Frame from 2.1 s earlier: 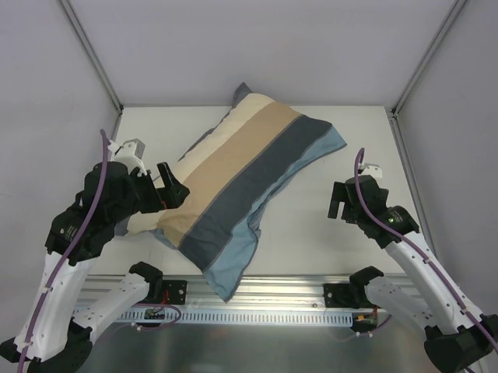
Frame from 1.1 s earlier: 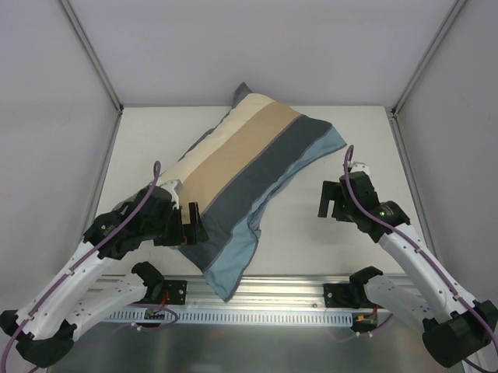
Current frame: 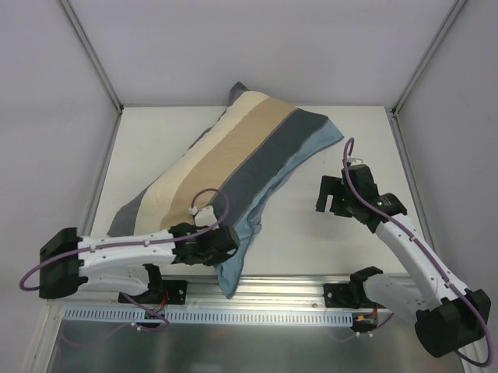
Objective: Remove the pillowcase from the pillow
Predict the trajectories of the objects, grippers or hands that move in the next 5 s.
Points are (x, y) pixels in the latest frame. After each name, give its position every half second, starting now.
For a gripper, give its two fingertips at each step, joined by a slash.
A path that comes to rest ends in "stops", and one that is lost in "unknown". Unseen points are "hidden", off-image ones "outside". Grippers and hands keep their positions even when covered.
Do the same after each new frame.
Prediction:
striped and grey pillowcase: (226, 180) (219, 171) (217, 173) (217, 173) (228, 179) (239, 199) (249, 185) (260, 155) (259, 163) (267, 171) (285, 194)
white pillow: hidden hidden hidden hidden hidden hidden hidden (257, 153) (257, 162) (264, 169) (280, 192)
robot's left gripper: (222, 254)/(224, 254) (172, 228)/(173, 227) (167, 230)/(168, 229) (163, 230)/(164, 229) (158, 204)/(159, 204) (129, 175)/(130, 174) (160, 139)/(189, 128) (167, 143)/(195, 134) (182, 156)/(208, 150) (205, 164)/(206, 164) (213, 194)/(229, 191)
robot's right gripper: (317, 205)/(344, 209) (335, 167)/(351, 185) (321, 145)/(327, 165) (317, 140)/(317, 141) (351, 126)/(351, 126) (417, 124)/(417, 124) (373, 105)/(389, 119) (314, 129)/(342, 135) (272, 153)/(293, 153) (317, 167)/(317, 167) (320, 181)/(346, 184)

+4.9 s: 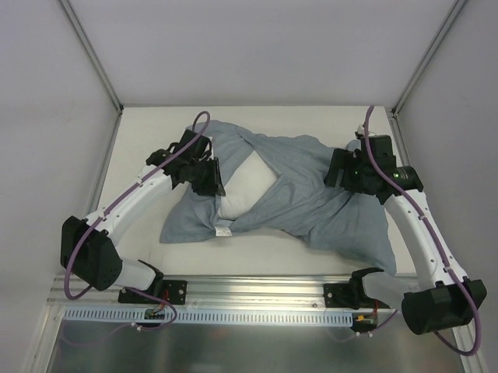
striped and grey pillowcase: (285, 194) (285, 194) (288, 194) (297, 201) (294, 201) (293, 201) (290, 201) (313, 212) (320, 213) (316, 209) (330, 200)
white pillow: (280, 192) (280, 192) (282, 191) (291, 196) (288, 197) (288, 196) (288, 195) (306, 206) (311, 207) (308, 201) (316, 193)
robot's left gripper: (219, 194)/(224, 193) (211, 162)/(238, 159) (223, 160)/(224, 160) (208, 156)/(209, 156) (202, 164)/(203, 163) (202, 170)/(202, 170) (196, 168)/(197, 167) (207, 170)/(208, 170) (199, 178)/(220, 167) (224, 208)/(249, 204) (247, 228)/(248, 228)
robot's right gripper: (325, 181)/(351, 186) (278, 166)/(307, 161) (290, 166)/(290, 166) (310, 166)/(323, 165) (243, 174)/(263, 165) (231, 179)/(242, 175) (261, 168)/(261, 168) (299, 202)/(299, 202) (297, 196)/(297, 196) (289, 181)/(289, 181) (294, 163)/(294, 163)

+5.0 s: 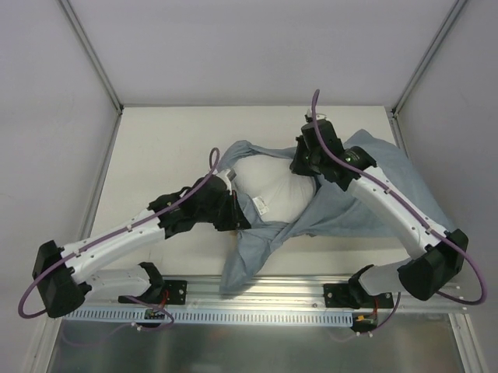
striped and grey pillowcase: (331, 201) (328, 189) (331, 192) (335, 209) (339, 212) (342, 222) (336, 213) (338, 210) (339, 210) (338, 202) (330, 196)
white pillow: (316, 194) (315, 183) (316, 187) (318, 214) (322, 218) (323, 222) (317, 202) (313, 194) (313, 195) (312, 192) (299, 186)
robot's left gripper: (248, 229)/(248, 229) (235, 246)/(236, 246) (212, 234)/(235, 227) (226, 186)/(249, 179) (225, 185)/(226, 184) (243, 164)/(244, 164) (209, 157)/(227, 148) (219, 159)/(237, 148) (249, 187)/(267, 180) (265, 194)/(266, 194) (246, 181)/(247, 180)
robot's right gripper: (293, 165)/(293, 165) (295, 139)/(295, 139) (305, 164)/(305, 164) (304, 192)/(304, 192) (312, 196)/(312, 196) (323, 195)/(323, 195) (326, 168)/(326, 168) (308, 157)/(308, 157) (304, 159)/(304, 159) (293, 160)/(311, 163) (295, 181)/(322, 179)

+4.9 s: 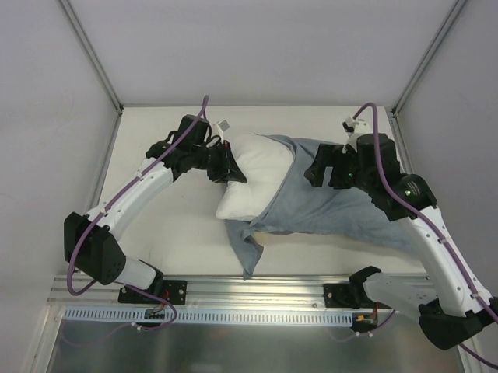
striped and grey pillowcase: (331, 197) (327, 196) (323, 194) (318, 194) (322, 194) (329, 193) (328, 194) (326, 198) (330, 198) (331, 202) (322, 203)
white pillow: (300, 186) (299, 186) (285, 179) (276, 177) (276, 180) (278, 184) (277, 191) (276, 198) (281, 205) (278, 209) (258, 195)
robot's left gripper: (245, 180)/(246, 180) (245, 180)/(246, 180) (230, 167)/(231, 166) (224, 163)/(225, 162) (224, 159)/(225, 159) (217, 171)/(217, 170) (196, 176)/(215, 164) (195, 171)/(214, 155) (223, 177)/(224, 176) (218, 176)/(219, 176) (195, 152)/(196, 151)
robot's right gripper: (305, 173)/(332, 173) (288, 193)/(295, 192) (343, 189)/(343, 189) (299, 203)/(326, 199) (276, 220)/(279, 219) (314, 223)/(315, 223) (298, 207)/(324, 199) (266, 151)/(294, 144) (246, 161)/(259, 156) (290, 145)/(290, 145) (331, 141)/(331, 141)

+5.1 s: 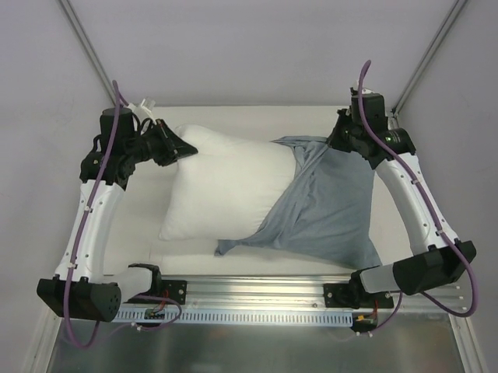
striped and grey pillowcase: (321, 204) (306, 203) (277, 191) (271, 188) (275, 186) (279, 188) (285, 197) (285, 197) (291, 197) (318, 188) (329, 178)
white pillow: (255, 193) (249, 197) (220, 186) (213, 184) (208, 185) (209, 191) (221, 203) (221, 203) (224, 200) (243, 191) (254, 184)
robot's left gripper: (195, 150)/(196, 149) (187, 149)/(188, 149) (157, 144)/(157, 143) (148, 141)/(148, 139) (139, 138)/(139, 137) (129, 144)/(131, 135) (149, 142)/(176, 128) (199, 181)/(214, 176) (199, 168)/(199, 168) (173, 150)/(173, 149) (176, 160)/(200, 149)
robot's right gripper: (329, 141)/(329, 141) (331, 146)/(359, 153) (313, 221)/(339, 224) (324, 219)/(324, 219) (371, 186)/(371, 186) (374, 201)/(374, 201) (337, 172)/(364, 182) (254, 159)/(282, 155) (300, 149)/(300, 149) (343, 137)/(343, 137) (321, 162)/(350, 167)

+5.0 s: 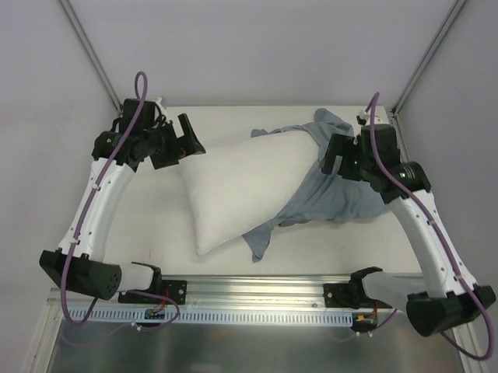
striped and grey pillowcase: (328, 177) (333, 177) (336, 177) (336, 180) (336, 185) (341, 185) (342, 185) (345, 190) (328, 162) (360, 175) (371, 193)
white pillow: (254, 184) (255, 188) (255, 187) (257, 188) (265, 196) (269, 208) (269, 209) (265, 211) (244, 177) (291, 168) (305, 165)
robot's left gripper: (179, 161)/(205, 151) (227, 191)/(256, 194) (243, 194)/(244, 194) (213, 172)/(214, 172) (172, 160)/(172, 160) (195, 161)/(222, 155) (257, 175)/(284, 175) (266, 182)/(266, 182) (199, 158)/(199, 158) (164, 163)/(165, 162) (210, 172)/(238, 171)
robot's right gripper: (322, 164)/(350, 169) (315, 209)/(343, 213) (297, 202)/(317, 206) (313, 192)/(313, 192) (353, 198)/(353, 198) (345, 182)/(372, 192) (324, 138)/(352, 140) (335, 140)/(335, 140) (360, 122)/(360, 122) (378, 128)/(379, 129) (357, 149)/(382, 164)

